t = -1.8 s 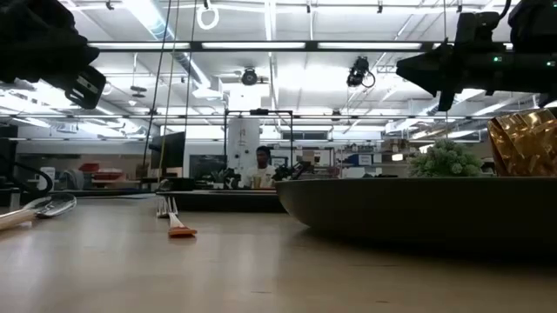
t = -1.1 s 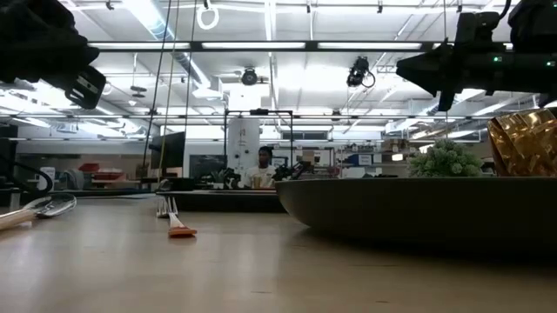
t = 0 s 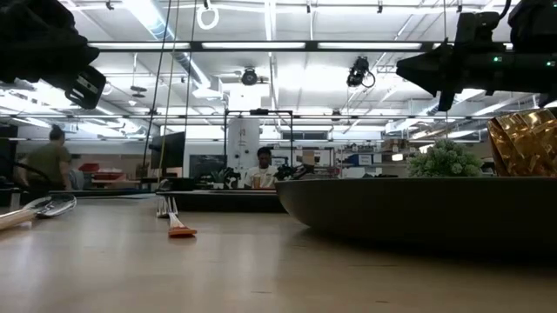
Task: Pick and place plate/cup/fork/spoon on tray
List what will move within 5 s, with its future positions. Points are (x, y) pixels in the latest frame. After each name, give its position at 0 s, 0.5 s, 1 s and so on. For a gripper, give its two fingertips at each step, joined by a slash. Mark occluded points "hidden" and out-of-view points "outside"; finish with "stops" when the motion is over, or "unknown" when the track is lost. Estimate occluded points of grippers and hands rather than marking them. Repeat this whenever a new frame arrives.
robot's left gripper: (97, 54)/(86, 44) (97, 53)/(86, 43) (135, 57)/(131, 49) (135, 43)/(132, 35) (135, 42)/(132, 35) (137, 39)/(136, 33) (139, 55)/(138, 48) stops
robot's right gripper: (396, 65)/(396, 71) (397, 64)/(396, 70) (398, 54)/(397, 62) (372, 69)/(374, 76) (375, 94)/(377, 99) (401, 97)/(402, 99) (464, 114)/(460, 120) (492, 114)/(482, 119) (501, 110)/(490, 116) (521, 131)/(508, 135) (531, 143)/(523, 145)

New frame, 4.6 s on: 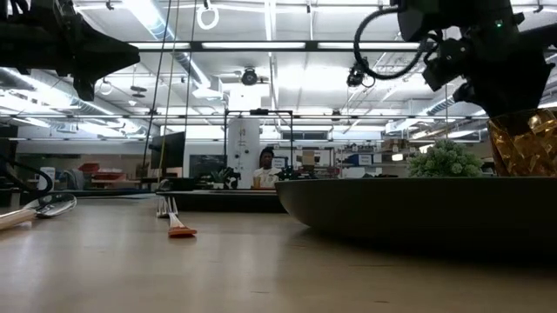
gold textured cup: (529, 163) (530, 163) (530, 159) (509, 147) (462, 154) (416, 161) (379, 167) (379, 170) stops
robot's right gripper: (527, 135)/(513, 139) (529, 143)/(523, 145) (526, 144)/(525, 144) (494, 116)/(493, 117) (412, 116)/(412, 116) (381, 145)/(381, 145) (384, 155)/(385, 155) (383, 161)/(383, 161) (383, 164)/(387, 164) (373, 149)/(378, 151) (333, 120)/(337, 122)

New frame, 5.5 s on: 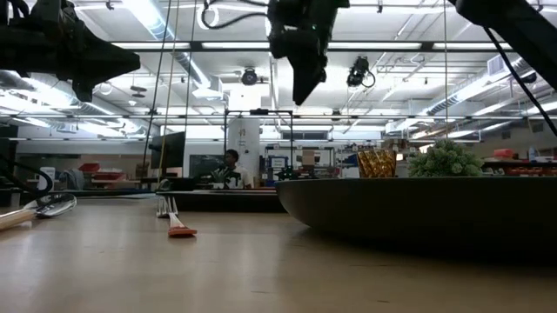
dark round plate: (437, 215) (437, 215) (437, 215) (437, 215) (437, 215) (437, 215) (437, 215) (437, 215) (437, 215) (437, 215) (426, 205)
robot's right gripper: (296, 100)/(298, 103) (305, 113)/(307, 118) (353, 144)/(352, 146) (403, 126)/(404, 128) (403, 130)/(407, 136) (333, 135)/(338, 140) (368, 145)/(369, 147) (456, 157)/(458, 159) (505, 182)/(512, 189) (511, 195)/(521, 206) (513, 200)/(516, 203)

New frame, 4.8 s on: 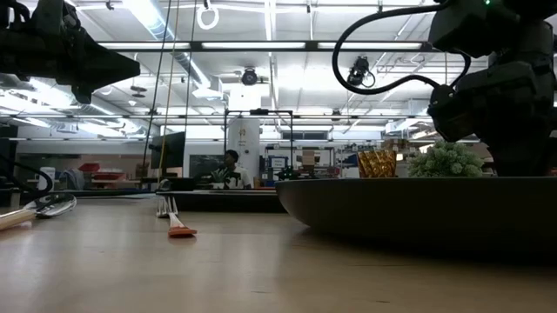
dark round plate: (437, 215) (408, 190) (380, 165) (352, 141) (351, 163) (356, 174) (359, 181) (360, 185) (361, 190) stops
robot's left gripper: (139, 71)/(139, 65) (139, 71)/(139, 65) (139, 71)/(139, 65) (139, 69)/(139, 64) (139, 69)/(139, 64) (139, 69)/(139, 64) (139, 69)/(139, 64) (139, 69)/(139, 64) (139, 64)/(137, 59) (106, 28)/(95, 19) (127, 60)/(119, 49)
robot's right gripper: (511, 199)/(517, 205) (514, 202)/(515, 202) (472, 168)/(473, 169) (417, 157)/(418, 158) (416, 168)/(417, 168) (425, 172)/(427, 173) (425, 172)/(429, 174) (430, 174)/(440, 177) (393, 126)/(400, 135) (340, 93)/(342, 104) (343, 133)/(347, 138)

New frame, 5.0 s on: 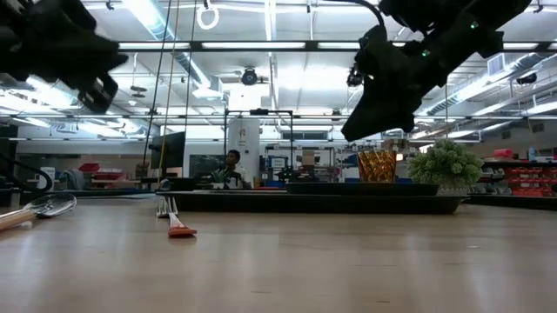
fork with orange-red handle: (176, 219) (176, 219) (176, 219) (176, 219) (176, 219) (176, 219) (176, 219) (176, 219) (169, 220) (144, 221) (143, 221)
robot's left gripper: (127, 60)/(119, 49) (112, 111)/(106, 99) (86, 101)/(72, 85) (188, 115)/(192, 105) (189, 156)/(202, 151) (151, 175)/(172, 175) (146, 195)/(186, 195) (156, 211)/(179, 213) (148, 223)/(169, 226) (160, 225)/(166, 226) (161, 224)/(169, 226)
robot's right gripper: (343, 133)/(347, 138) (344, 106)/(346, 112) (346, 98)/(347, 102) (362, 89)/(357, 96) (375, 86)/(370, 85) (391, 62)/(381, 63) (401, 45)/(388, 48) (408, 36)/(393, 41) (418, 29)/(402, 35) stops

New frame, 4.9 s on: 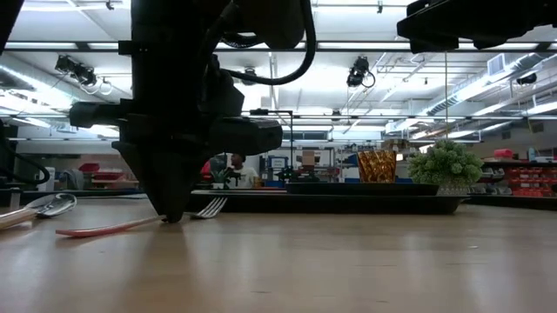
fork with orange-red handle: (143, 221) (144, 221) (144, 221) (144, 221) (144, 221) (144, 221) (144, 221) (144, 221) (142, 221) (148, 209) (183, 182)
robot's left gripper: (161, 224)/(167, 226) (162, 218)/(176, 223) (175, 177)/(192, 177) (181, 102)/(185, 101) (166, 156)/(168, 155) (166, 182)/(188, 173) (173, 190)/(195, 186) (163, 217)/(183, 216) (158, 226)/(176, 226) (167, 224)/(168, 224) (189, 181)/(192, 180)
robot's right gripper: (417, 26)/(401, 32) (417, 26)/(400, 32) (417, 25)/(400, 32) (421, 22)/(404, 29) (421, 22)/(404, 29) (420, 20)/(403, 28) (419, 15)/(401, 23) (421, 28)/(403, 35) stops

